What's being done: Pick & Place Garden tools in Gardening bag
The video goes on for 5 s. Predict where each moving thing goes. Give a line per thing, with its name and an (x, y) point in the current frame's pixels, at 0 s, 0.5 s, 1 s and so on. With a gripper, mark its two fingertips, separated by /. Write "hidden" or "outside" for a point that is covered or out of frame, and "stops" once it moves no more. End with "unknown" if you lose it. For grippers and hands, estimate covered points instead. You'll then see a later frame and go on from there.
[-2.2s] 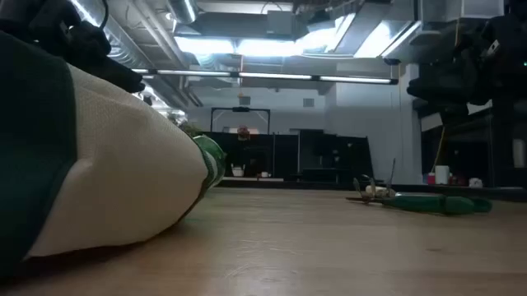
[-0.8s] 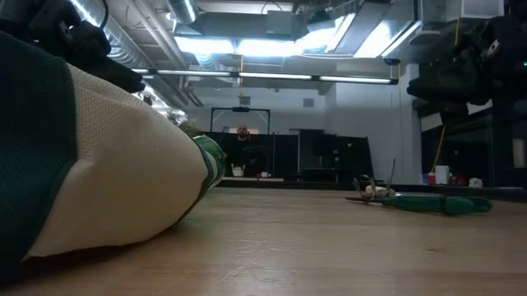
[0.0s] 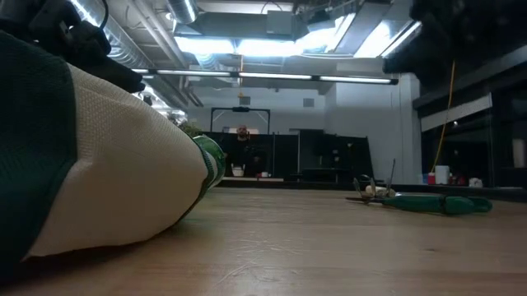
beige and green gardening bag: (86, 155) (86, 155) (86, 155) (86, 155) (86, 155) (87, 156) (89, 164) (92, 171) (107, 160) (159, 152) (270, 155)
green spray bottle with white nozzle: (200, 173) (200, 173) (200, 173) (200, 173) (200, 173) (200, 173) hidden hidden hidden hidden (184, 174)
robot's right gripper: (384, 66)/(383, 70) (316, 57)/(318, 61) (315, 57)/(309, 63) (257, 63)/(256, 71) (205, 80)/(216, 118) (161, 114)/(178, 157) (155, 122)/(170, 169) (181, 135)/(186, 165) (183, 142)/(184, 143) (269, 116)/(269, 116) (335, 97)/(335, 97)

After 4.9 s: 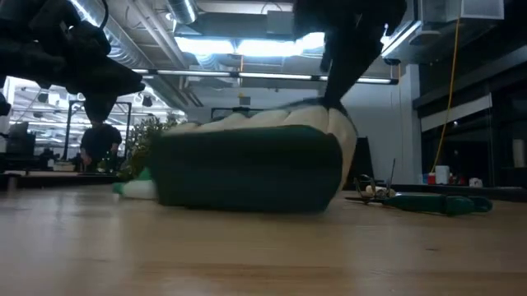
beige and green gardening bag: (255, 159) (327, 138) (308, 146) (294, 144) stops
green spray bottle with white nozzle: (181, 174) (197, 173) (200, 173) (194, 173) stops
robot's right gripper: (327, 108)/(327, 108) (337, 71)/(337, 71) (326, 101)/(326, 101) (327, 97)/(322, 97) (348, 55)/(341, 61) (348, 110)/(350, 109) (321, 104)/(322, 102) (288, 50)/(290, 52) (260, 30)/(261, 39) outside/(289, 4) (427, 27)/(421, 41)

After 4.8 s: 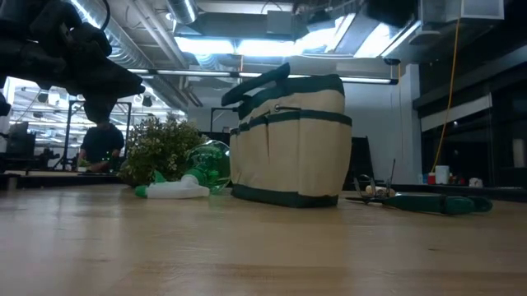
green-handled pruning shears: (424, 204) (424, 204) (424, 204) (424, 204) (424, 204) (433, 197) (442, 162) (436, 89) (415, 49) (350, 3) (328, 6)
robot's right gripper: (381, 2)/(376, 20) (433, 75)/(431, 85) (453, 152)/(456, 160) (438, 191)/(445, 193) (435, 206)/(441, 208) (459, 203)/(459, 203) (496, 177)/(496, 178) (472, 102)/(472, 104) (441, 64)/(441, 66) outside/(364, 2) outside

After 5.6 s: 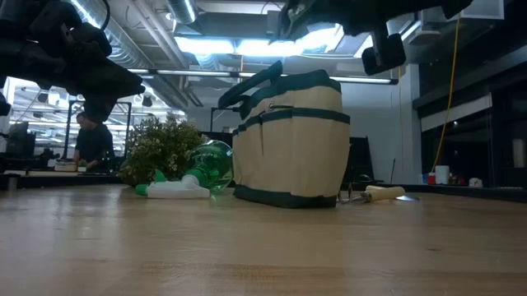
green-handled pruning shears: (301, 10) (291, 36) (285, 71) (280, 103) hidden hidden hidden hidden hidden hidden hidden
robot's right gripper: (308, 13)/(309, 16) (309, 35)/(310, 38) (302, 38)/(308, 51) (295, 49)/(300, 61) (304, 0)/(306, 16) outside (425, 133)/(415, 139) (395, 166)/(386, 165) (381, 185)/(372, 182) (392, 194)/(377, 189) (399, 207)/(391, 205)

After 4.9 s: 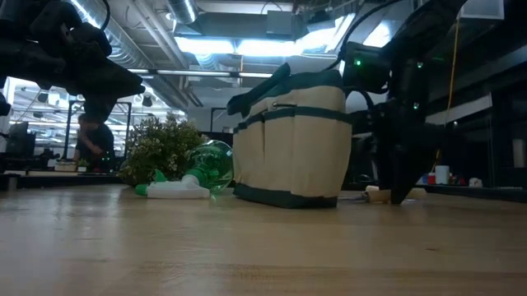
wooden-handled hand rake: (377, 195) (392, 186) (395, 170) (366, 128) (315, 59) (294, 22) (294, 7) (292, 5) (291, 6) (291, 2) (296, 32)
robot's right gripper: (398, 208)/(388, 204) (409, 201)/(406, 201) (410, 180)/(413, 183) (375, 142)/(380, 146) (304, 68)/(307, 76) (289, 19)/(290, 28) (291, 8)/(292, 17) (288, 1)/(289, 10) (286, 4)/(287, 14) outside/(286, 9) (292, 33)/(295, 44)

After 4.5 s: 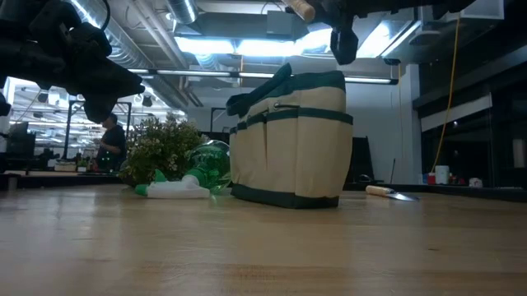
wooden-handled hand rake: (291, 2) (296, 32) (297, 39) (294, 53) (285, 51) (283, 59) (284, 61) (157, 118) (30, 175) (3, 187) (2, 187)
robot's right gripper: outside/(286, 9) (292, 33)/(295, 44) (294, 40)/(297, 50) (290, 51)/(293, 61) (278, 58)/(281, 67) (277, 68)/(281, 79) (277, 65)/(281, 77) (275, 55)/(282, 78) (271, 23)/(274, 53) outside outside

